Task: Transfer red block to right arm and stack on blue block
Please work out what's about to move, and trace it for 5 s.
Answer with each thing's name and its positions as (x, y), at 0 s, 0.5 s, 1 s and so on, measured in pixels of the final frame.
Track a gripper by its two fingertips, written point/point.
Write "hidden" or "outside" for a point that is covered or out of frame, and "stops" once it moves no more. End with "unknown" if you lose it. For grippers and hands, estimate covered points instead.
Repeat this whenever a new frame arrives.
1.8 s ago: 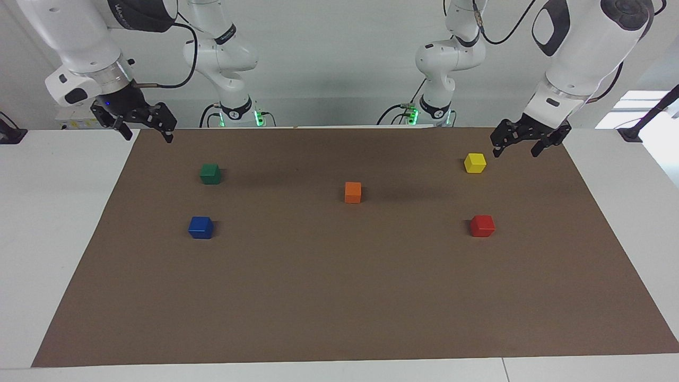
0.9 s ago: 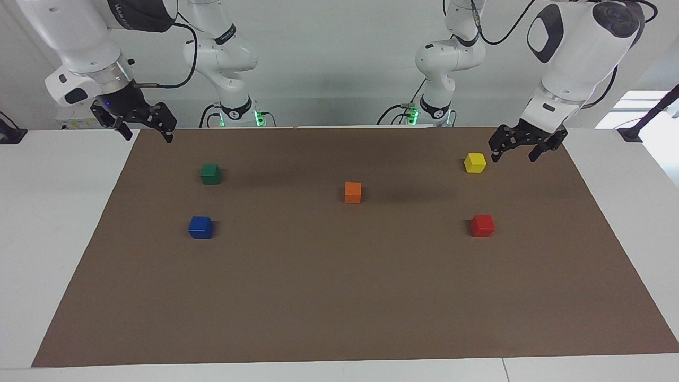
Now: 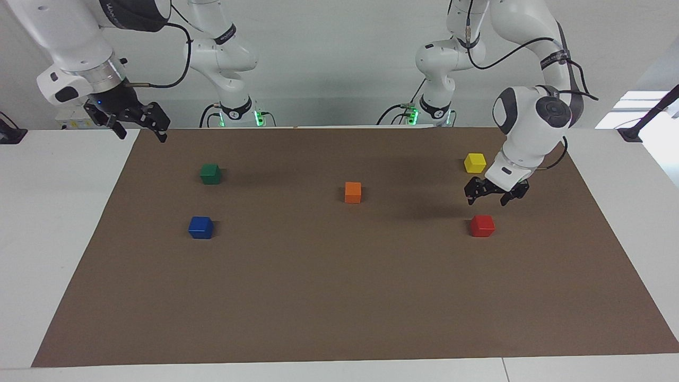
red block: (482, 226) (482, 226) (482, 226) (481, 223) (464, 198) (411, 151) (354, 125) (310, 133) (305, 135) (292, 139) (288, 145)
robot's left gripper: (471, 203)/(502, 204) (481, 214)/(511, 215) (466, 225)/(494, 224) (470, 223)/(486, 222) (457, 198)/(468, 192) (393, 141)/(401, 135) (344, 121)/(349, 115) (308, 135)/(308, 126) (295, 138)/(295, 126) (286, 144)/(286, 132) (279, 148)/(278, 137)
robot's right gripper: (125, 135)/(162, 139) (126, 136)/(164, 139) (131, 136)/(168, 139) (148, 142)/(181, 140) (180, 166)/(198, 150) (225, 169)/(222, 143) (261, 160)/(239, 137) (287, 153)/(265, 132) (292, 153)/(271, 132) (293, 154)/(273, 133) (298, 151)/(281, 134)

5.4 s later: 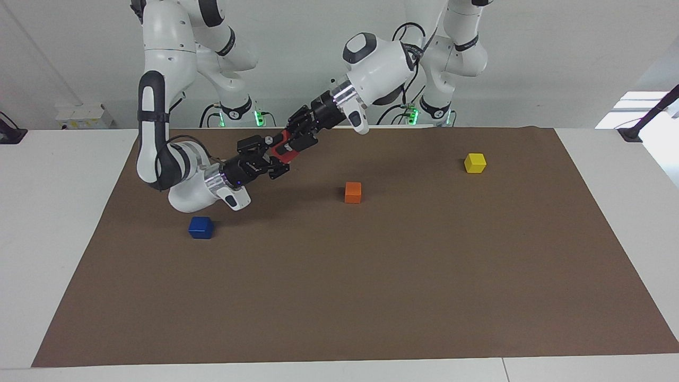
red block: (284, 149) (283, 151) (263, 163) (225, 182) (177, 210) (168, 228) (187, 229) (194, 227) (193, 224) stops
robot's left gripper: (277, 152)/(276, 140) (283, 151)/(281, 134) (365, 142)/(360, 123) (440, 188)/(435, 172) (481, 205)/(496, 192) (502, 182)/(532, 174) (506, 166)/(538, 158) (491, 147)/(525, 141) (487, 146)/(522, 141) (485, 151)/(518, 146) (485, 151)/(518, 147)
robot's right gripper: (297, 151)/(284, 138) (296, 152)/(284, 140) (290, 168)/(281, 157) (230, 185)/(234, 177) (168, 212)/(184, 213) (157, 229)/(179, 231) (180, 231)/(200, 232) (185, 228)/(205, 229) (184, 226)/(203, 227) stops

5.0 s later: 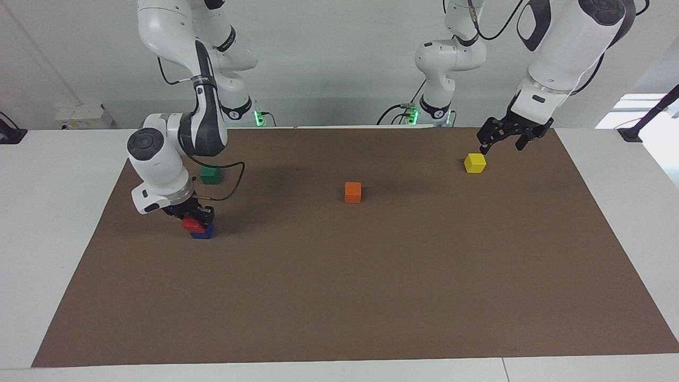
robot's right gripper: (187, 221)/(205, 225) (188, 220)/(205, 224) (189, 220)/(205, 224) (186, 220)/(203, 223) (186, 221)/(203, 223) (186, 222)/(204, 223) (187, 222)/(205, 223) (186, 221)/(206, 222) (178, 219)/(209, 220) (148, 180)/(184, 182) (138, 136)/(175, 138)

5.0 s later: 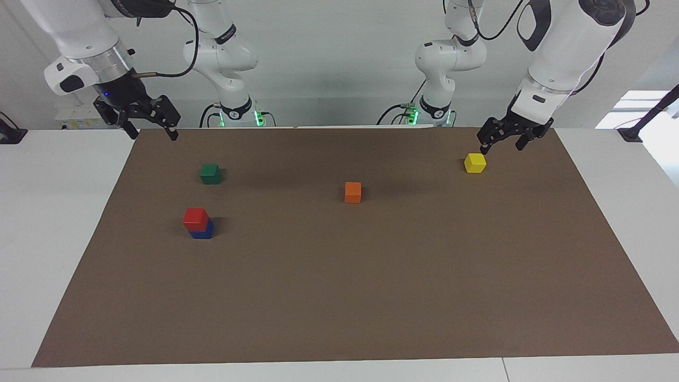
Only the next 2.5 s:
robot's right gripper: (137, 136)/(174, 137) (133, 140)/(169, 143) (126, 145)/(164, 148) stops

